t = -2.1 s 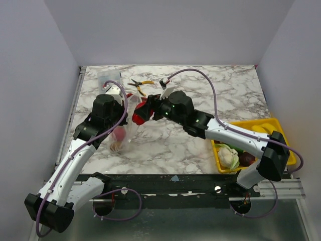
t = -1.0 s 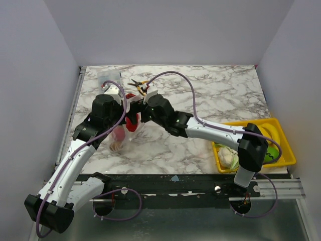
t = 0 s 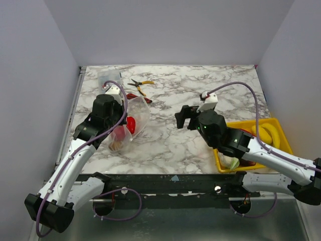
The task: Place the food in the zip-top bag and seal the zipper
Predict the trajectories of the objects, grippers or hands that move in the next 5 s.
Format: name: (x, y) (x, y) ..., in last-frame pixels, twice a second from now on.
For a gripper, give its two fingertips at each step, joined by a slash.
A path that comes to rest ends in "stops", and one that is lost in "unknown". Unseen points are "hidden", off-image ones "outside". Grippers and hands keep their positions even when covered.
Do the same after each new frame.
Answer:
dark red apple: hidden hidden (220, 137) (220, 137) (220, 124) (179, 113) (138, 113) (135, 122) (137, 126) stops
robot's right gripper: (176, 113)/(194, 111) (219, 118)/(234, 126) (214, 129)/(227, 136) (215, 133)/(227, 140) (216, 120)/(228, 127) (178, 114)/(189, 116) (136, 116)/(146, 114) (132, 123)/(143, 120) (132, 123)/(144, 120) (142, 117)/(155, 115) (148, 113)/(161, 110)

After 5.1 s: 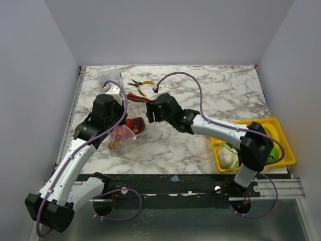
clear zip-top bag: (127, 126) (120, 127) (120, 126) (126, 126) stops
red bell pepper: (129, 126) (121, 130) (122, 130) (129, 128) stops
dark red apple: (137, 125) (122, 136) (115, 134) (120, 134) hidden hidden hidden hidden hidden hidden hidden
green bell pepper: (236, 145) hidden hidden (236, 145) (236, 145) (236, 145) (235, 145) (233, 143) (234, 137) (221, 126) (163, 126)
robot's left gripper: (126, 113)/(127, 113) (122, 113)/(123, 113) (117, 112)/(117, 112) (119, 112)/(119, 112) (123, 114)/(123, 114) stops
robot's right gripper: (147, 114)/(158, 110) (127, 116)/(127, 116) (128, 113)/(128, 113) (134, 108)/(148, 105) (166, 109)/(184, 107) (222, 111)/(238, 121) (232, 131)/(244, 145) (231, 136)/(242, 150) (236, 131)/(243, 142) (224, 113)/(232, 122) (157, 121)/(163, 119)

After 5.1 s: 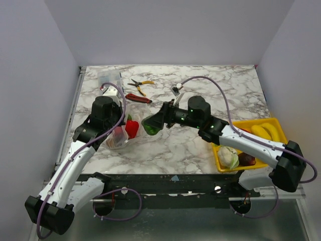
clear zip-top bag: (128, 126) (126, 126) (125, 127) (125, 127) (126, 127) (127, 126) (131, 122) (134, 122) (137, 123) (139, 125) (140, 125)
red bell pepper: (131, 129) (131, 129) (131, 129) (129, 128) (129, 128) (129, 128) (125, 129) hidden hidden (144, 126) (145, 126)
green bell pepper: (151, 126) (140, 121) (136, 119) (138, 126) (138, 125) (137, 124) (134, 122) stops
yellow-green round fruit: (127, 119) (126, 119) (125, 119) (124, 119) (124, 119) (124, 119) (127, 117) hidden hidden (141, 120) (141, 120)
robot's left gripper: (124, 114)/(124, 114) (122, 112)/(122, 112) (122, 112)/(122, 112) (122, 112)/(123, 112) (123, 112)/(123, 112) (122, 112)/(123, 112) (118, 111)/(118, 111) (126, 115)/(126, 115) stops
robot's right gripper: (145, 122)/(152, 119) (129, 119)/(139, 114) (128, 115)/(141, 110) (132, 114)/(146, 109) (145, 123)/(158, 122) (149, 125)/(149, 125) (139, 115)/(139, 115) (139, 115)/(139, 115) (143, 115)/(153, 114) (181, 100)/(199, 103) (232, 111)/(246, 124)

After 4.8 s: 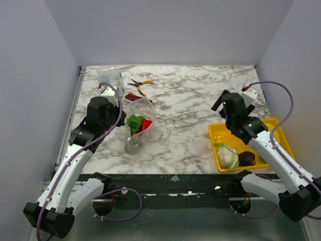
dark purple eggplant: (247, 159) (247, 159) (247, 159) (245, 156) (243, 150) (240, 139) (212, 126) (155, 117) (142, 121) (144, 125) (147, 126)
robot's right gripper: (218, 102)/(234, 112) (235, 126)/(247, 141) (249, 139)/(256, 156) (249, 146)/(255, 162) (245, 143)/(250, 159) (249, 135)/(253, 146) (213, 113)/(220, 121) (141, 111)/(152, 110) (133, 117)/(145, 115) (133, 119)/(151, 115) (173, 99)/(191, 102)

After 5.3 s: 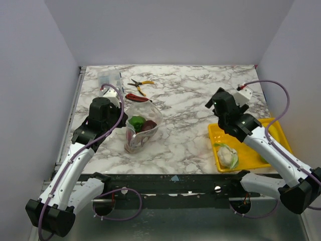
small green striped watermelon: (270, 154) (270, 154) (269, 153) (265, 151) (262, 149) (264, 135) (216, 117) (160, 111) (143, 113) stops
robot's right gripper: (213, 100)/(228, 110) (252, 125)/(263, 141) (269, 137)/(275, 154) (269, 142)/(274, 159) (261, 142)/(266, 158) (264, 131)/(269, 146) (212, 107)/(222, 116) (147, 113)/(161, 109) (133, 115)/(148, 110) (136, 118)/(152, 111) (162, 111)/(175, 109)

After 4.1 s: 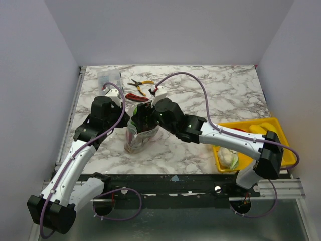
clear zip-top bag: (142, 128) (142, 128) (142, 128) (147, 132) (158, 141) (160, 142) (158, 142) (157, 142) (157, 142) (157, 143) (160, 143)
green bell pepper: (137, 125) (137, 125) (137, 125) (143, 130) (157, 140) (160, 138) hidden hidden hidden hidden hidden
dark purple eggplant: (150, 127) (150, 127) (151, 127) (155, 132) (163, 143) (161, 144) (159, 143) (157, 143) (156, 144) (156, 145) (159, 144)
small green striped watermelon: (141, 114) (141, 115) (142, 115) (148, 119) (161, 128) (163, 127) (161, 126) (162, 127) (162, 127) (164, 127) (170, 131)
robot's left gripper: (129, 117)/(129, 117) (129, 116)/(129, 116) (129, 116)/(129, 116) (131, 115)/(131, 115) (154, 124)/(154, 124) (160, 126)/(163, 127) (154, 130)/(166, 139) (158, 133)/(159, 134) (156, 132)/(156, 132) (158, 133)/(158, 133) (159, 134)/(159, 135)
robot's right gripper: (133, 118)/(147, 112) (138, 116)/(155, 110) (161, 113)/(173, 110) (156, 114)/(156, 114) (167, 126)/(167, 126) (169, 123)/(169, 123) (165, 122)/(165, 122) (163, 121)/(167, 124) (165, 119)/(178, 107) (163, 135)/(163, 119) (160, 132)/(160, 130)

